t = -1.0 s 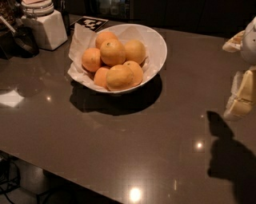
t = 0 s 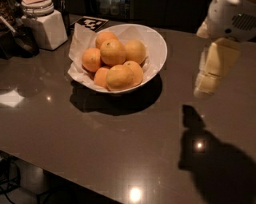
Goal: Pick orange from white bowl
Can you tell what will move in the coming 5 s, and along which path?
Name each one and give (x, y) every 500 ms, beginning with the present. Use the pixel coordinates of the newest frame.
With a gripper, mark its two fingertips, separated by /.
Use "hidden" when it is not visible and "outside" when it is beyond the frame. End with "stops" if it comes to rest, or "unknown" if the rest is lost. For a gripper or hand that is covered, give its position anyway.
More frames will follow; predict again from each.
robot gripper: (201, 95)/(199, 34) (191, 86)/(189, 28) (173, 82)/(171, 23) (155, 78)/(153, 17) (152, 75)/(152, 14) (117, 60)/(122, 8) (109, 54)/(118, 6) (102, 48)/(115, 5) (102, 46)/(118, 6) (105, 48)/(125, 15) (105, 51)/(124, 21)

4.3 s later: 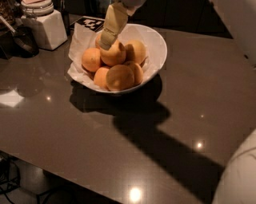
orange: (113, 52) (113, 52) (113, 52) (113, 52) (113, 52) (113, 52) (113, 52) (113, 52) (114, 48) (116, 42) (118, 41)
robot gripper: (105, 47)/(125, 13) (105, 50)/(125, 19) (105, 53)/(124, 25) (105, 56)/(124, 31) (107, 60)/(123, 37) (108, 63)/(121, 41) (109, 64)/(119, 43) (109, 64)/(119, 43) (111, 61)/(119, 38) (114, 58)/(119, 32) (115, 57)/(120, 30)

